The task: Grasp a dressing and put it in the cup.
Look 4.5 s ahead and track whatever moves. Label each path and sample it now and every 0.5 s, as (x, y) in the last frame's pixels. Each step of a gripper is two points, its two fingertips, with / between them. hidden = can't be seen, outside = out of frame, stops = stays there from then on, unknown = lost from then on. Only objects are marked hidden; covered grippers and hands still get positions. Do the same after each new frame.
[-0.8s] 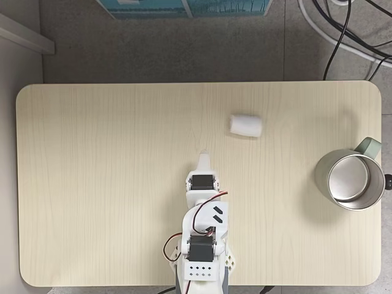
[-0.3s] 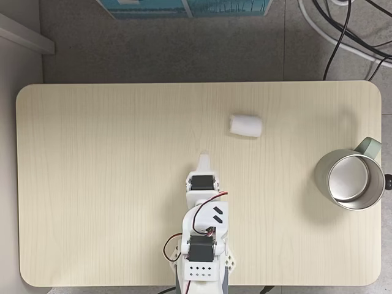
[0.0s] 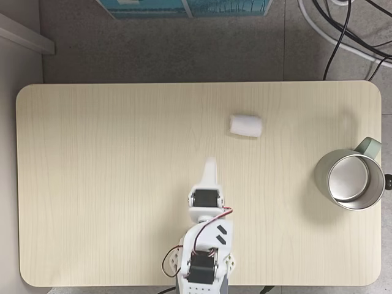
white gauze roll: (246, 126) (246, 126) (246, 126) (245, 126) (244, 127) hidden hidden hidden hidden (357, 189)
white robot gripper: (211, 157)/(211, 161) (229, 130)/(226, 143) (240, 108)/(236, 135) (242, 108)/(238, 138) (243, 126)/(239, 142) (246, 141)/(243, 156) (286, 169)/(278, 181) (321, 181)/(310, 191) (347, 182)/(334, 190) (362, 182)/(348, 189)

